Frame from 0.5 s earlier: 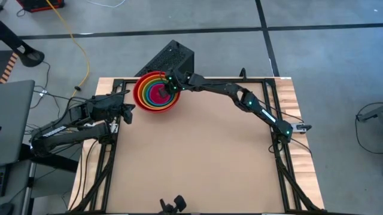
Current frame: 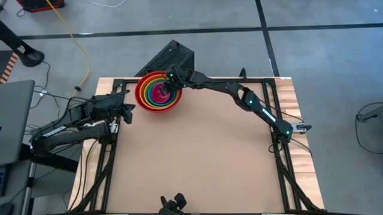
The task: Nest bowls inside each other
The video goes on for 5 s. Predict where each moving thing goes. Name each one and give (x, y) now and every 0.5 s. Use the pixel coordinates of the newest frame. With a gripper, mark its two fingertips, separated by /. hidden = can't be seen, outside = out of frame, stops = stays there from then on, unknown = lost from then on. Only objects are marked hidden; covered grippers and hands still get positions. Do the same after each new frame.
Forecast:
robot's left gripper: (135, 106)/(135, 106) (135, 106)/(135, 106) (136, 107)/(136, 107) (141, 108)/(141, 108) (143, 115)/(143, 115) (149, 125)/(149, 125) (143, 118)/(143, 118) (140, 114)/(140, 114) (140, 113)/(140, 113) (147, 118)/(147, 118) (151, 123)/(151, 123)
robot's right gripper: (163, 88)/(167, 86) (163, 85)/(168, 83) (162, 82)/(168, 79) (167, 106)/(171, 101) (184, 133)/(185, 124) (208, 126)/(209, 116) (229, 124)/(230, 116) (233, 124)/(233, 123) (234, 131)/(234, 131) stops

